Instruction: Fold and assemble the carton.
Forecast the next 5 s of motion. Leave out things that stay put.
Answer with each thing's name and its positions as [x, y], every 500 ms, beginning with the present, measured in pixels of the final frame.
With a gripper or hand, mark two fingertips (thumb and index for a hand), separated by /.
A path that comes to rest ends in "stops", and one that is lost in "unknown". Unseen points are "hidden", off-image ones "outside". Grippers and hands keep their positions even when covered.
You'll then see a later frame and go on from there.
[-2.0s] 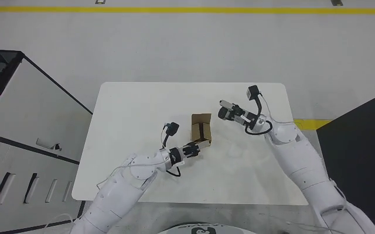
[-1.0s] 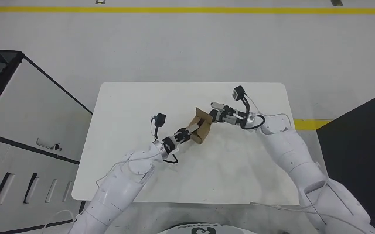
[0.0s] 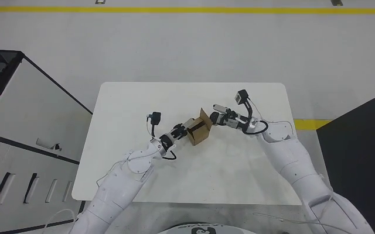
robot's left gripper: [184, 128]/[194, 119] [187, 126]/[196, 117] [181, 126]/[190, 117] [185, 126]/[186, 126] [182, 126]/[182, 126] [187, 129]/[187, 129] stops
robot's right gripper: [213, 106]/[210, 119] [214, 111]/[211, 124] [219, 109]/[216, 122] [221, 108]/[217, 121] [221, 108]/[217, 121] [221, 108]/[217, 121] [221, 108]/[217, 121] [214, 109]/[219, 117] [211, 116]/[221, 120] [218, 114]/[231, 118] [214, 121]/[226, 122]

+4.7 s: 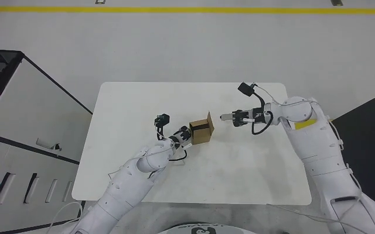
brown cardboard carton: [201, 130] [201, 130] [201, 130] [203, 130] stops
robot's right gripper: [220, 118]/[235, 121] [212, 121]/[220, 121] [209, 120]/[215, 119] [208, 122]/[212, 121] [207, 122]/[208, 121] [205, 124]/[208, 121] [205, 126]/[208, 122] [205, 129]/[209, 123] [207, 126]/[207, 126] [206, 130]/[216, 116] [205, 128]/[213, 116]

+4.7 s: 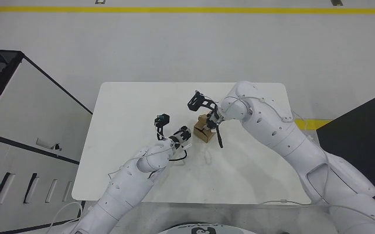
robot's right gripper: [206, 128]/[213, 118] [204, 128]/[213, 116] [203, 130]/[211, 119] [205, 129]/[209, 124] [204, 130]/[210, 120] [205, 128]/[207, 124] [203, 130]/[210, 121] stops

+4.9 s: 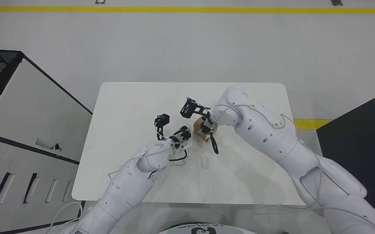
brown cardboard carton: [206, 128] [206, 128] [206, 128] [206, 128] [206, 126] [207, 124] [208, 122] [209, 121] stops
robot's right gripper: [201, 133]/[209, 119] [201, 131]/[209, 119] [201, 133]/[209, 118] [200, 133]/[209, 117] [202, 129]/[207, 120] [205, 124]/[205, 123] [206, 121]/[206, 120] [208, 117]/[208, 117] [208, 117]/[208, 117] [205, 121]/[213, 110] [208, 117]/[214, 111]

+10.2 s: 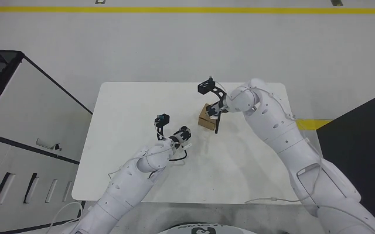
robot's right gripper: [209, 114]/[209, 114] [205, 115]/[206, 115] [205, 117]/[205, 117] [205, 113]/[205, 113] [205, 117]/[205, 117] [205, 117]/[205, 117] [205, 118]/[205, 118] [200, 112]/[219, 104] [205, 104]/[226, 101] [200, 105]/[220, 104] [199, 108]/[217, 110]

